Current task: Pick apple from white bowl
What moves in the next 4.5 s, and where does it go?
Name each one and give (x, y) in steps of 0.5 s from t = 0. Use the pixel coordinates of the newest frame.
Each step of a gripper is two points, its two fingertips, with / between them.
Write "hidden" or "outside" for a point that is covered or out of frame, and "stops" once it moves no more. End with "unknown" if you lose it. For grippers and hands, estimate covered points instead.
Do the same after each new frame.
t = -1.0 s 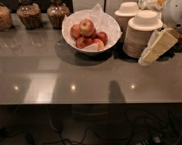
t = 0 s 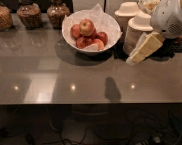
robot gripper with cream fingers: (129, 62)/(140, 5) (111, 55)/(128, 5) (100, 48)/(117, 3) (90, 46)/(106, 4) (84, 44)/(97, 7) (82, 45)/(93, 10) (80, 43)/(90, 14) (79, 40)/(87, 17) (78, 37)/(86, 19) (82, 36)/(89, 19)

